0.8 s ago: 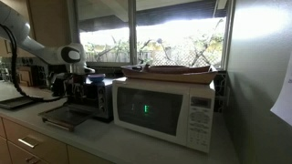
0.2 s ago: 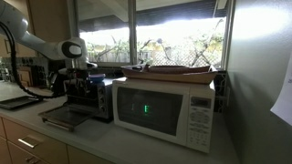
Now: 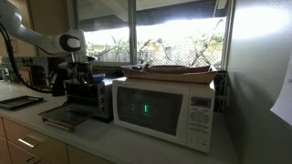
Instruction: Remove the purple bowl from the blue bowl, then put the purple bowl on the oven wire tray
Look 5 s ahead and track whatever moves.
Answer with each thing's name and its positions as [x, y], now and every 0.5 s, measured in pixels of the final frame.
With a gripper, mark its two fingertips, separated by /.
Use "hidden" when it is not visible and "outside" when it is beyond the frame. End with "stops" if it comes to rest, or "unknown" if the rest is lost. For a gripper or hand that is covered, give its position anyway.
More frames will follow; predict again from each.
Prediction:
purple bowl: [97, 77] [97, 77] [97, 77] [97, 77] [97, 77] [97, 77] [96, 77] [96, 76] [95, 73] [94, 70] [80, 78]
gripper: [91, 90]/[83, 89] [93, 77]/[88, 75] [96, 76]/[93, 73] [99, 78]/[98, 76] [101, 75]/[100, 73] [101, 75]/[99, 74] [99, 76]/[98, 75] [98, 76]/[98, 75] [98, 69]/[98, 69] [97, 67]/[97, 67] [85, 71]/[85, 71]

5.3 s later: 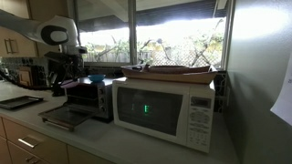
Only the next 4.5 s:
purple bowl: [70, 84] [67, 97] [73, 97] [82, 93] [89, 92] stops
gripper: [76, 81]/[76, 81] [73, 96]/[72, 96] [73, 98]/[73, 98] [83, 95]/[83, 94] [90, 94]/[90, 93] [89, 97]/[91, 93] [84, 97]/[83, 88] [76, 91]/[70, 85] [73, 72]/[61, 70] [73, 65]/[59, 65]

